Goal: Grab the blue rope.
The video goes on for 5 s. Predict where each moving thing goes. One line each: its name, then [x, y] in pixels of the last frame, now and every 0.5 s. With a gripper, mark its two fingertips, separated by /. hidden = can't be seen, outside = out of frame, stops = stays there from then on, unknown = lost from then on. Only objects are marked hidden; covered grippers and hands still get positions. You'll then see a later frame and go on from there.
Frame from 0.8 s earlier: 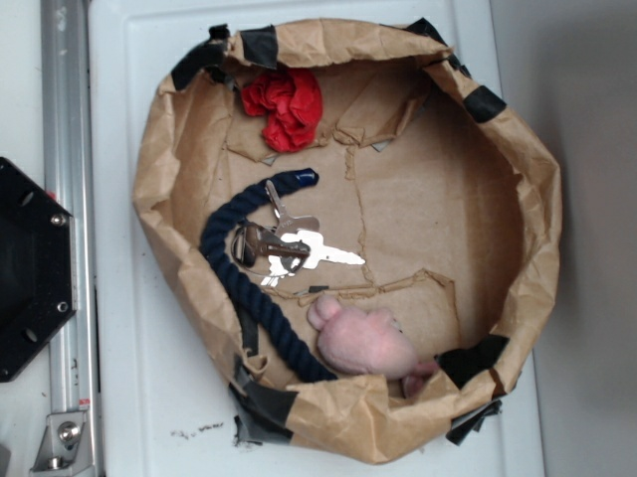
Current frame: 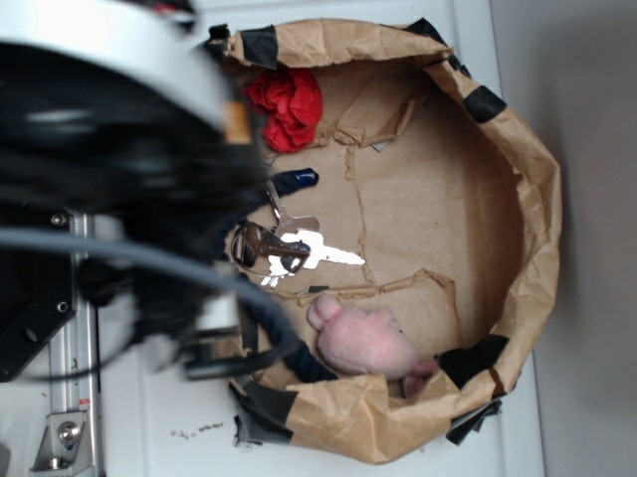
dark blue rope: [249, 275] [249, 275] [249, 275] [250, 275] [252, 276] [255, 278] [258, 280] [262, 276] [268, 248] [271, 236] [271, 236]
bunch of metal keys: [284, 245] [284, 245] [284, 245] hidden hidden hidden hidden [293, 255] [273, 232] [265, 223] [265, 223]
pink plush toy: [366, 344] [366, 344] [368, 345] [370, 346] [370, 346] hidden hidden hidden [383, 328] stops
black robot gripper: [154, 224]/[244, 227] [223, 235]/[308, 242] [261, 259]/[341, 265] [252, 286]/[331, 286] [253, 301]/[329, 297] [265, 309]/[333, 308] [276, 314]/[334, 320] [283, 302]/[337, 312] [276, 215]/[348, 223] [251, 205]/[337, 218] [252, 217]/[336, 238]

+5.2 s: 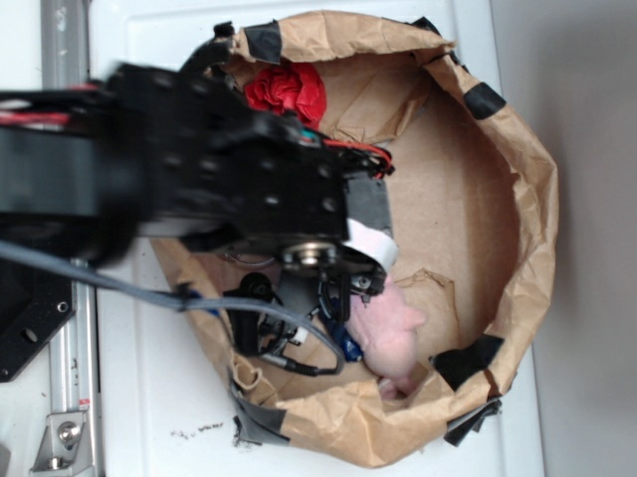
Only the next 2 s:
dark blue rope: [271, 236] [271, 236] [273, 242] [281, 238] [295, 211]
black robot gripper: [257, 219]/[338, 242] [270, 238]/[343, 254] [287, 254]/[322, 263] [287, 253]/[308, 258] [295, 225]/[317, 230]

